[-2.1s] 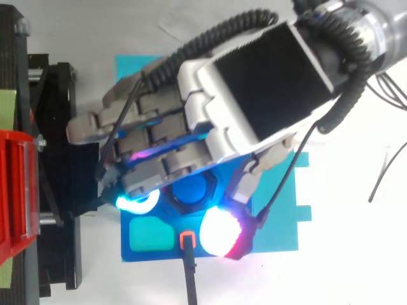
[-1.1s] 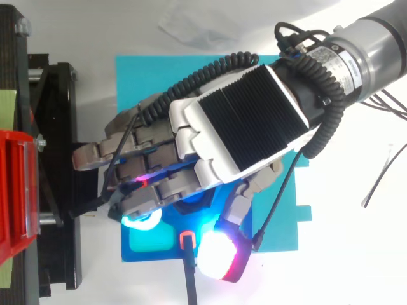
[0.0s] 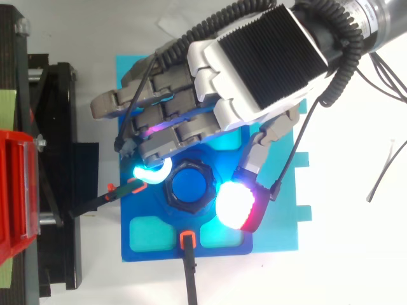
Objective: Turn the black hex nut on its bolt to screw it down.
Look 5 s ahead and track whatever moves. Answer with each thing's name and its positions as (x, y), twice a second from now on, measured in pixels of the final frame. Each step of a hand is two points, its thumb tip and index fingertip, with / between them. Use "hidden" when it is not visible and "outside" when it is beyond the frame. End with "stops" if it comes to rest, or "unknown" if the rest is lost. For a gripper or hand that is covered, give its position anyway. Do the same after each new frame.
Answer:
five-fingered robot hand: (234, 210)/(153, 173) (223, 236)/(134, 209) (215, 254)/(127, 237) (212, 229)/(132, 212) (219, 222)/(139, 200) (223, 213)/(145, 192) (226, 208)/(148, 188) (227, 211)/(148, 189) (255, 257)/(150, 224) (322, 249)/(203, 196) (387, 211)/(287, 133)

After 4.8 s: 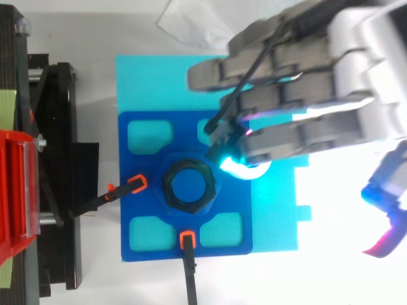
five-fingered robot hand: (368, 234)/(243, 168) (406, 181)/(327, 102) (406, 157)/(314, 116) (406, 163)/(314, 121) stops

